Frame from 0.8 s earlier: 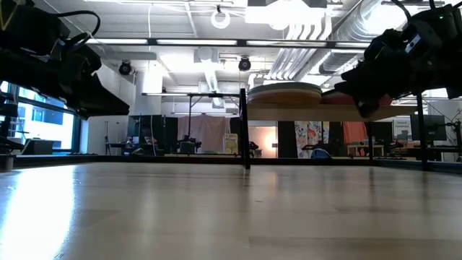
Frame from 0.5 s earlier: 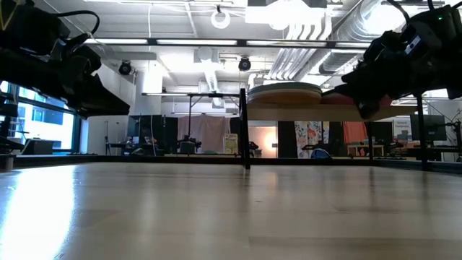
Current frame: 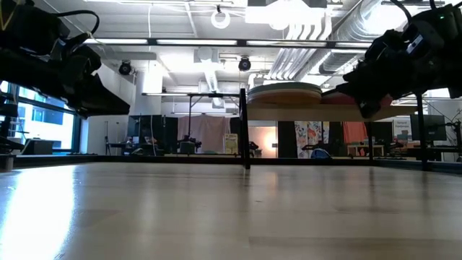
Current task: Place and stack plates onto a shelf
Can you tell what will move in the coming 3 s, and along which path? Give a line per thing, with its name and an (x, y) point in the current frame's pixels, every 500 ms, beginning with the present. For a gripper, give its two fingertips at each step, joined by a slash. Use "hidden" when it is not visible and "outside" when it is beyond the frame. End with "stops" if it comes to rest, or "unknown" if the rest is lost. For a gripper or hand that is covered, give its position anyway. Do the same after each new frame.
robot's left gripper: (129, 111)/(129, 108) (130, 88)/(130, 83) (127, 71)/(126, 65) stops
robot's right gripper: (342, 80)/(337, 88) (357, 60)/(351, 69) (373, 23)/(364, 32) stops

